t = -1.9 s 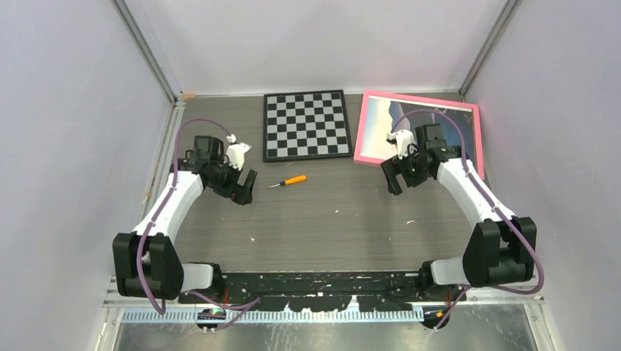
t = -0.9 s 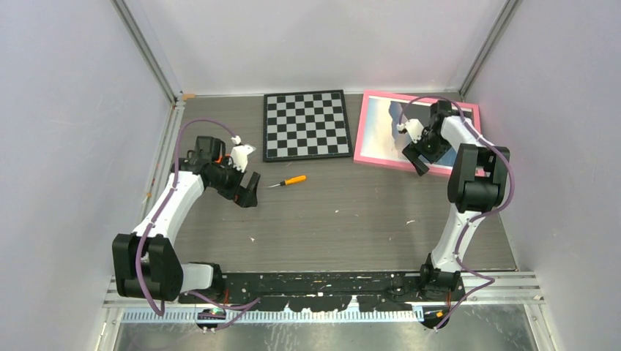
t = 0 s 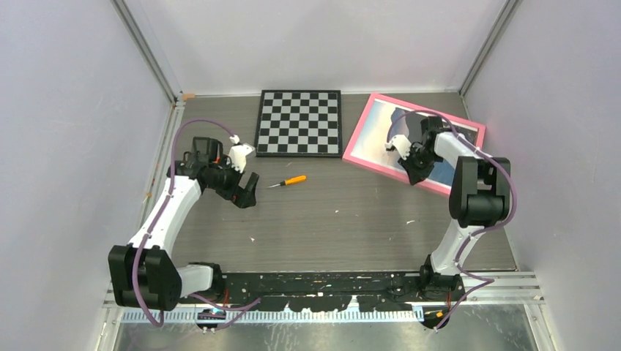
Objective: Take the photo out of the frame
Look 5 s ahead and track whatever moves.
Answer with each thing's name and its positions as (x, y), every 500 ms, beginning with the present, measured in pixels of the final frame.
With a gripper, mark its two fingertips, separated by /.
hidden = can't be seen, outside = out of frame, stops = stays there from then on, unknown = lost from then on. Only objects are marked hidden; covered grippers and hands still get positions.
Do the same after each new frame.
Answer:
pink picture frame with photo: (417, 144) (419, 159) (419, 162) (419, 166) (419, 168) (419, 168) (419, 168) (420, 181) (423, 192) (419, 191) (392, 193)
robot's left gripper: (236, 189)/(256, 202) (235, 188)/(255, 202) (232, 185)/(253, 200) (233, 184)/(254, 200) (303, 183)/(313, 205) (341, 186)/(347, 205) (346, 182)/(353, 202) (347, 182)/(355, 200) (358, 170)/(367, 187) (342, 169)/(353, 188) (356, 202)/(361, 227)
robot's right gripper: (415, 182)/(417, 180) (409, 200)/(414, 198) (405, 199)/(411, 198) (411, 214)/(412, 214) (416, 164)/(440, 163) (440, 130)/(465, 130) (442, 131)/(465, 135) (458, 153)/(480, 159) (466, 178)/(488, 183) (465, 180)/(486, 185) (445, 180)/(465, 184)

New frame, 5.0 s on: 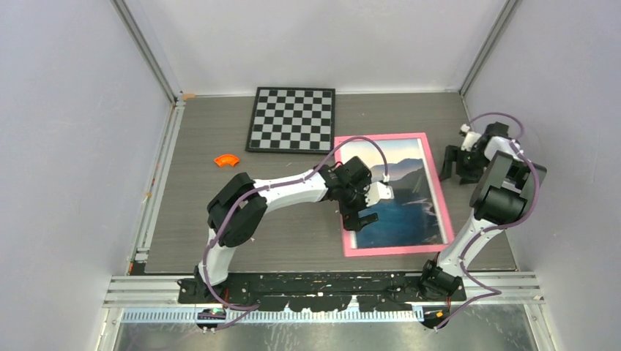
pink picture frame with photo: (390, 193) (378, 197) (372, 198) (377, 177) (369, 157) (342, 158) (322, 162) (319, 167) (326, 175) stops
black and white chessboard: (292, 119) (288, 120) (285, 120) (285, 120) (276, 120) (249, 122) (228, 122) stops
orange-handled screwdriver: hidden hidden (289, 181) (289, 181) hidden hidden hidden (254, 183) (254, 183) (257, 183) (260, 183)
robot's left gripper: (356, 205)/(360, 229) (350, 222)/(350, 249) (331, 241)/(328, 264) (348, 219)/(349, 228) (344, 205)/(345, 211) (316, 206)/(317, 212) (297, 212)/(298, 218) (295, 217)/(295, 224) (313, 221)/(313, 233) (340, 224)/(338, 242) (340, 233)/(340, 235)
robot's right gripper: (439, 180)/(459, 184) (419, 186)/(435, 194) (407, 187)/(423, 195) (413, 165)/(427, 172) (400, 149)/(414, 153) (371, 149)/(385, 151) (354, 155)/(367, 156) (357, 174)/(368, 175) (374, 191)/(380, 194) (375, 197)/(383, 202) (379, 186)/(390, 197)

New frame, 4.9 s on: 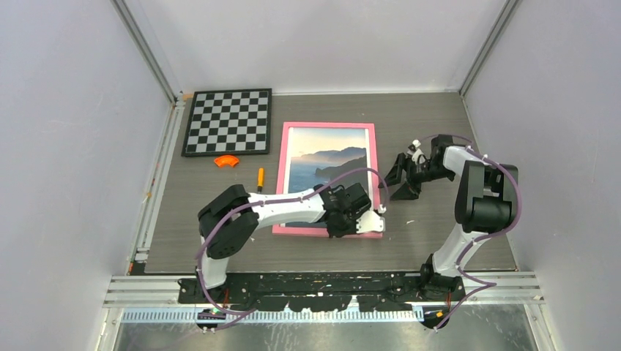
pink picture frame with photo: (328, 179) (327, 179) (328, 183) (329, 180) (343, 174) (372, 162) (408, 149) (397, 143) (366, 149) (348, 157) (346, 170)
robot's left gripper: (341, 233)/(341, 234) (339, 229)/(339, 233) (341, 233)/(341, 237) (343, 217)/(343, 235) (305, 164)/(318, 185) (256, 146)/(281, 155) (244, 153)/(269, 158) (234, 153)/(260, 153) (220, 155)/(244, 146) (219, 157)/(243, 150) (217, 158)/(243, 151)
robot's right gripper: (379, 186)/(390, 197) (375, 186)/(384, 200) (366, 186)/(372, 199) (364, 189)/(366, 194) (378, 184)/(380, 189) (401, 161)/(405, 164) (426, 138)/(432, 140) (404, 127)/(411, 124) (368, 146)/(373, 140) (346, 173)/(349, 166) (338, 196)/(340, 188)

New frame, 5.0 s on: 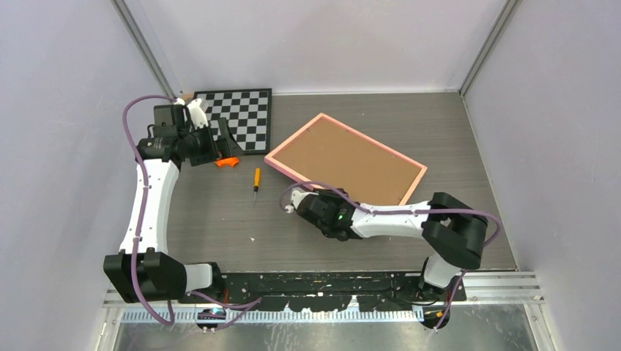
pink picture frame with photo: (345, 172) (346, 181) (346, 181) (346, 181) (346, 181) (346, 181) (348, 186) (339, 188) stops
robot's left gripper: (217, 158)/(242, 151) (216, 160)/(242, 154) (217, 165)/(242, 160) (236, 172)/(258, 182) (269, 199)/(284, 218) (275, 201)/(289, 219) (279, 187)/(294, 204) (282, 172)/(298, 185) (283, 168)/(300, 179) (254, 133)/(278, 147) (239, 175)/(263, 183)
robot's right gripper: (338, 197)/(340, 190) (330, 226)/(333, 204) (330, 195)/(346, 172) (377, 150)/(400, 143) (388, 158)/(408, 156) (386, 161)/(405, 159) (388, 182)/(406, 180) (381, 213)/(397, 208) (373, 221)/(389, 214) (367, 167)/(385, 155) (362, 158)/(382, 150)

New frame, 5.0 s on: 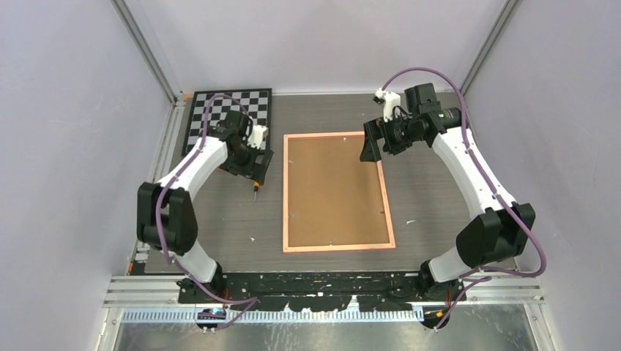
orange-handled screwdriver: (256, 183) (256, 183) (255, 176) (262, 137) (271, 131) (280, 139) (289, 151) (293, 172) (293, 175) (282, 181) (282, 208)
robot's left gripper: (239, 175)/(263, 183) (247, 178)/(263, 182) (257, 176)/(259, 176) (260, 116)/(262, 116) (268, 112)/(270, 111) (267, 117)/(271, 113) (264, 146)/(275, 147) (281, 170)/(287, 171) (289, 173)/(292, 173) (284, 179)/(285, 179) (283, 211)/(285, 215)
robot's right gripper: (362, 158)/(382, 149) (363, 162)/(385, 155) (359, 159)/(380, 153) (314, 134)/(331, 126) (272, 141)/(281, 138) (275, 146)/(275, 146) (295, 168)/(295, 168) (297, 186)/(297, 185) (297, 188)/(297, 187) (306, 193)/(311, 180) (364, 184)/(381, 180)

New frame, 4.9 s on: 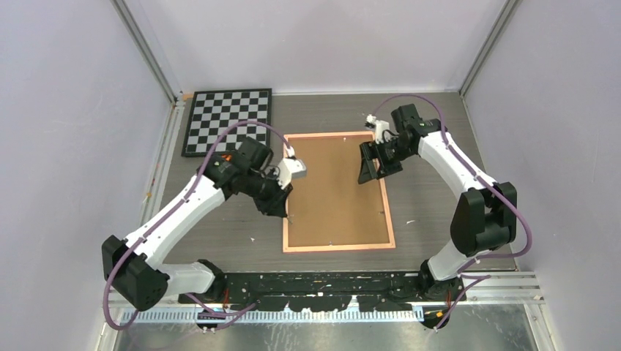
pink picture frame with photo: (336, 191) (336, 191) (336, 191) (333, 185) (330, 177) stops
orange-handled screwdriver: (282, 208) hidden hidden hidden (274, 186) (276, 186) hidden hidden hidden hidden hidden
robot's left gripper: (283, 210)/(285, 213) (287, 212)/(288, 216) (277, 198)/(279, 202) (274, 191)/(276, 193) (274, 184)/(276, 186) (280, 191)/(282, 194) (280, 188)/(283, 190) (284, 188)/(287, 191) (285, 191)/(287, 194) stops
robot's right gripper: (359, 182)/(375, 177) (371, 198)/(388, 192) (353, 240)/(359, 221) (349, 249)/(352, 232) (342, 232)/(345, 217) (361, 231)/(366, 215) (363, 237)/(367, 224) (364, 232)/(366, 226) stops

